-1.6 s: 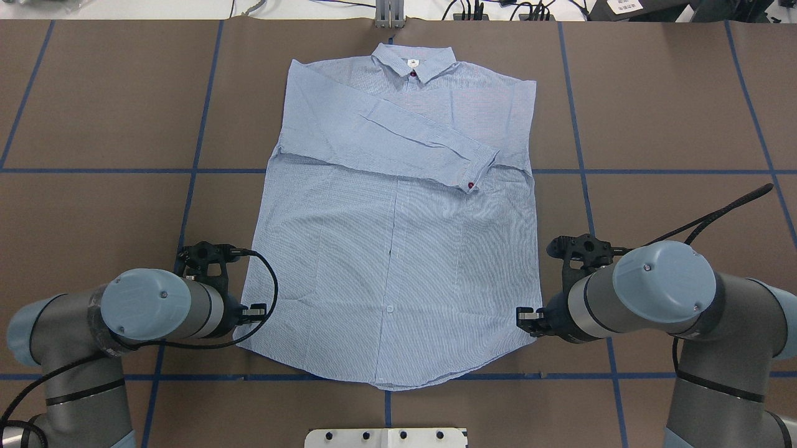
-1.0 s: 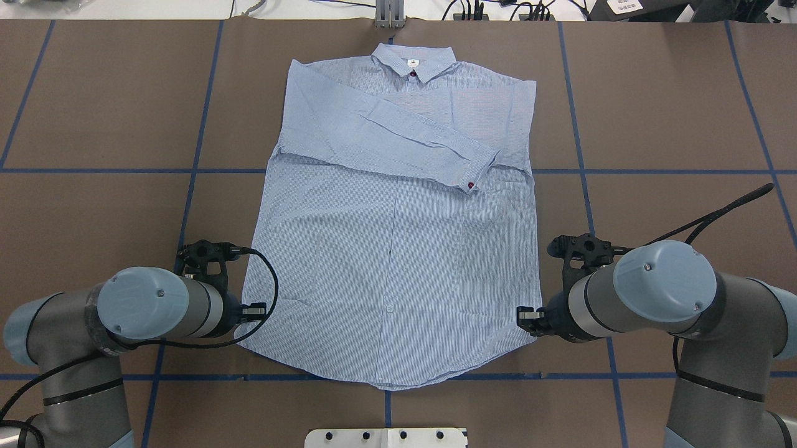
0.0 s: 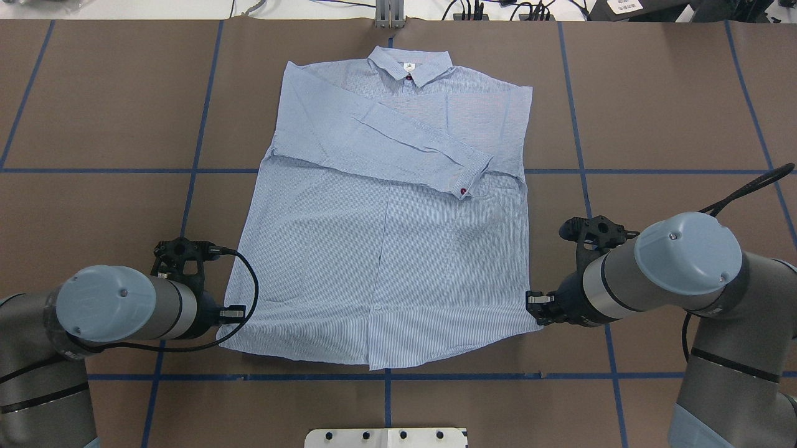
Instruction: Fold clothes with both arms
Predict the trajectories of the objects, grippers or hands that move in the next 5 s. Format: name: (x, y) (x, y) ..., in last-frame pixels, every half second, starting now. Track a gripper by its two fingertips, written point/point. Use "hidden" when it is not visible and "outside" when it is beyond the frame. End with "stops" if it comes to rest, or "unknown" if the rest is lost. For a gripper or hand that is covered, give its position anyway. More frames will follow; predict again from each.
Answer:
light blue striped shirt: (391, 215) (390, 216) (389, 219) (389, 227) (392, 234) (393, 258) (394, 283) (395, 293) (391, 273) (391, 246) (390, 226)
robot's left gripper: (228, 316)/(229, 316) (228, 321)/(229, 321) (233, 322)/(234, 322) (227, 331)/(228, 331) (226, 340)/(226, 340) (224, 365)/(224, 365) (223, 409)/(224, 409) (220, 426)/(221, 426) (223, 397)/(224, 397) (219, 324)/(220, 324) (235, 259)/(236, 259)
robot's right gripper: (540, 318)/(540, 319) (540, 316)/(540, 316) (543, 313)/(544, 313) (556, 309)/(557, 309) (579, 306)/(579, 307) (602, 326)/(603, 326) (615, 356)/(615, 356) (622, 362)/(622, 362) (608, 306)/(609, 307) (581, 256)/(582, 257) (559, 197)/(559, 197)

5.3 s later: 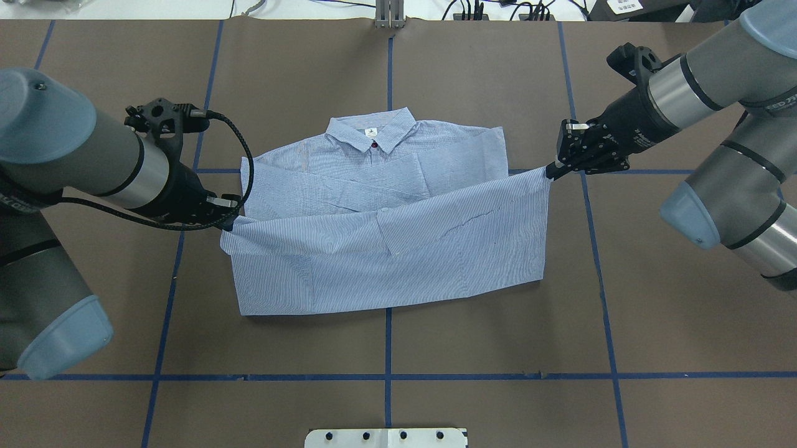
robot's left gripper: (229, 222)/(230, 222) (238, 185)/(239, 185) (241, 169)/(242, 169) (234, 157)/(235, 157) (239, 155)/(239, 155) (240, 155)/(241, 155) (215, 151)/(246, 150) (194, 149)/(243, 147) stops
robot's right gripper: (547, 173)/(548, 173) (545, 149)/(546, 149) (534, 131)/(535, 131) (522, 120)/(523, 121) (519, 124)/(519, 124) (513, 127)/(514, 127) (505, 122)/(529, 132) (500, 157)/(540, 172) (502, 215)/(543, 224) (507, 228)/(544, 235) (512, 234)/(532, 238)

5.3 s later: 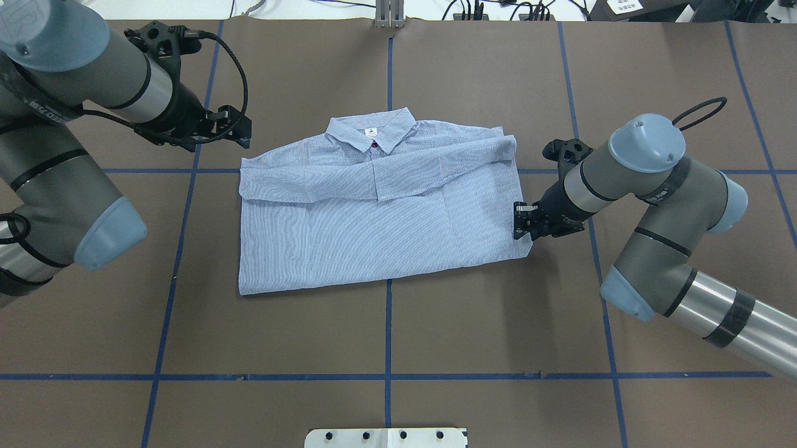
light blue striped shirt: (385, 204) (387, 206) (404, 222) (441, 264) (473, 303) (486, 316) stops
robot's left gripper: (196, 146)/(246, 143) (197, 146)/(245, 143) (195, 145)/(243, 142) (196, 145)/(244, 141) (197, 145)/(245, 141) (204, 167)/(254, 163) (261, 282)/(311, 269) (296, 351)/(344, 334) (302, 345)/(342, 330) (304, 341)/(338, 327) (302, 335)/(335, 322)
robot's right gripper: (514, 235)/(530, 237) (529, 245)/(529, 245) (548, 283)/(548, 283) (588, 367)/(588, 367) (627, 425)/(628, 425) (607, 387)/(636, 388) (588, 296)/(631, 304) (585, 268)/(627, 277) stops

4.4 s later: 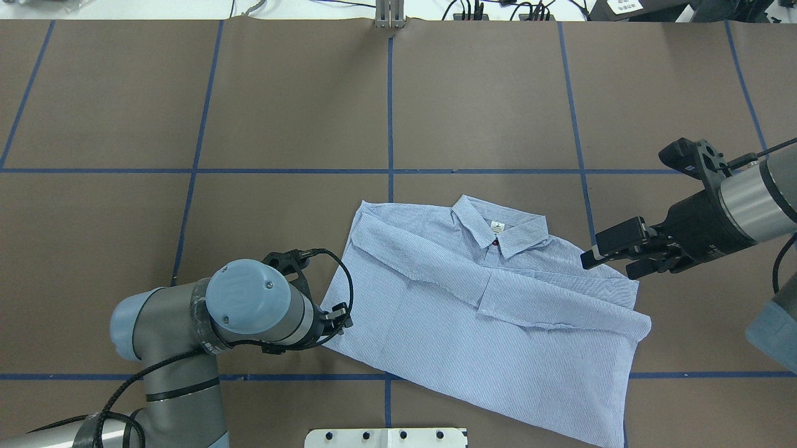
light blue striped shirt: (486, 316) (486, 316) (486, 316) (486, 316) (486, 316) (486, 316) (484, 310) (479, 303) (461, 282) (445, 256) (434, 232)
robot's left gripper: (304, 342)/(340, 329) (303, 336)/(335, 323) (303, 335)/(332, 323) (303, 335)/(332, 324) (305, 336)/(334, 324) (316, 334)/(329, 328) (324, 326)/(324, 326) (311, 265)/(311, 265) (326, 185)/(326, 185) (343, 131)/(343, 131) (346, 102)/(346, 102)
robot's right gripper: (583, 263)/(625, 272) (584, 262)/(625, 272) (584, 262)/(625, 272) (584, 261)/(626, 271) (586, 258)/(628, 268) (589, 254)/(631, 264) (591, 250)/(633, 261) stops

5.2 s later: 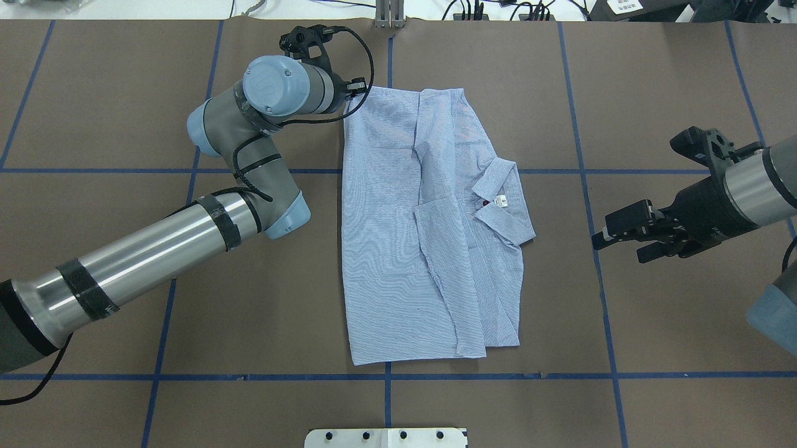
robot's left gripper: (348, 95)/(348, 95) (345, 90)/(363, 85) (317, 103)/(356, 92) (268, 131)/(309, 121) (222, 160)/(265, 151) (218, 164)/(261, 156) (221, 168)/(264, 159) (223, 169)/(266, 160) (230, 175)/(273, 166) (235, 181)/(277, 172) (238, 183)/(280, 175)
robot's right gripper: (594, 244)/(636, 256) (584, 228)/(626, 239) (554, 212)/(598, 222) (490, 199)/(542, 203) (428, 190)/(479, 187) (396, 181)/(443, 172) (400, 190)/(442, 176) (404, 206)/(444, 191) (413, 210)/(452, 194) (421, 213)/(460, 197) (428, 213)/(467, 196)

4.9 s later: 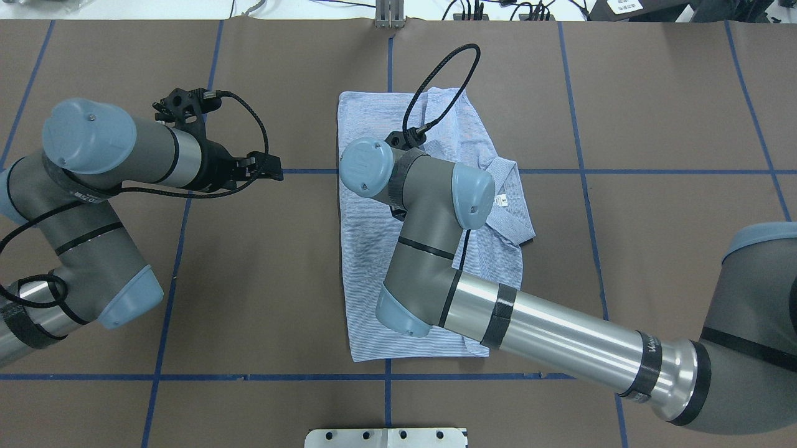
light blue striped shirt: (430, 227) (442, 225) stops
robot's left gripper: (237, 183)/(280, 175) (242, 186)/(285, 177) (245, 187)/(288, 178) (253, 187)/(296, 177) (264, 186)/(307, 176) (269, 184)/(312, 174) (269, 184)/(312, 173) (270, 184)/(313, 173) (272, 183)/(315, 172) stops
robot's right gripper: (427, 213)/(466, 197) (445, 210)/(484, 193) (461, 208)/(501, 190) (488, 200)/(528, 180) (543, 191)/(584, 167) (557, 175)/(599, 151) (513, 152)/(554, 130) (491, 149)/(529, 127) (491, 153)/(529, 130) (509, 145)/(546, 123) (533, 124)/(572, 102)

